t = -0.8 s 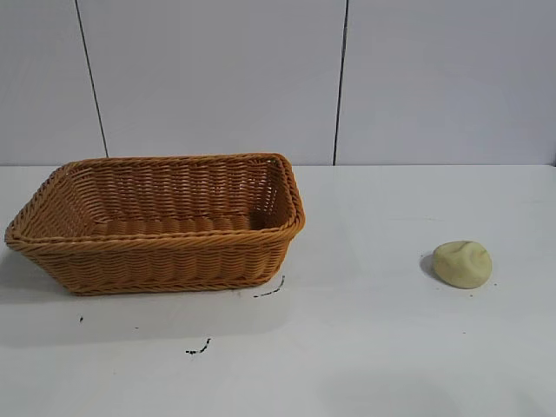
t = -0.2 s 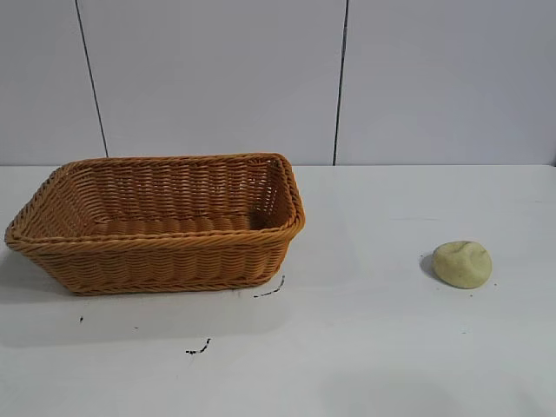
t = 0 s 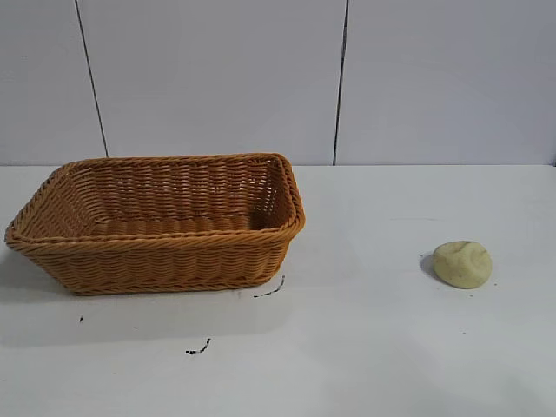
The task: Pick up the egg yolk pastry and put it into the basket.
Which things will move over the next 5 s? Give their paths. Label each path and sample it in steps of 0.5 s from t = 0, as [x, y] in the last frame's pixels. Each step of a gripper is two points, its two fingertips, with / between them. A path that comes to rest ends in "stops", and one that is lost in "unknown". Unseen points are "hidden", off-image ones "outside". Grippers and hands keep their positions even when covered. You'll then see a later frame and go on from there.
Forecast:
pale yellow egg yolk pastry: [462, 264] [462, 264] [462, 264] [462, 264] [462, 264] [462, 264] [462, 264] [465, 250] [474, 182] [429, 114] [286, 124]
robot's right gripper: outside outside [520, 161]/outside [487, 185]/[542, 190] [440, 184]/[491, 184] [423, 232]/[470, 232] [420, 251]/[467, 251] [438, 260]/[458, 259] [456, 183]/[469, 183] [414, 108]/[427, 108] [263, 110]/[276, 109]

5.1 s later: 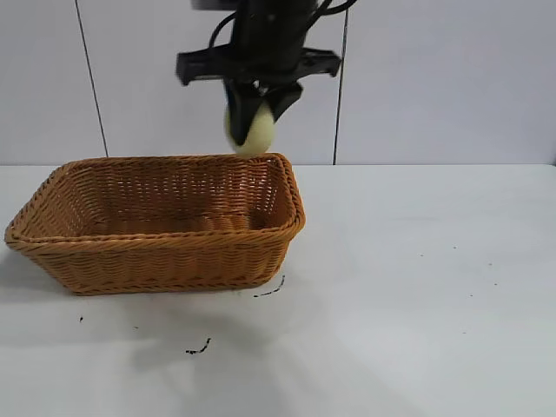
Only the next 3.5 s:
pale yellow egg yolk pastry: [249, 129] [194, 217] [194, 221] stops
robot's right gripper: [224, 131]/[237, 129] [175, 217]/[187, 214] [155, 190]/[198, 180] [223, 117]/[264, 112] [383, 104]/[422, 103] [433, 106]/[474, 106] [523, 128]/outside outside

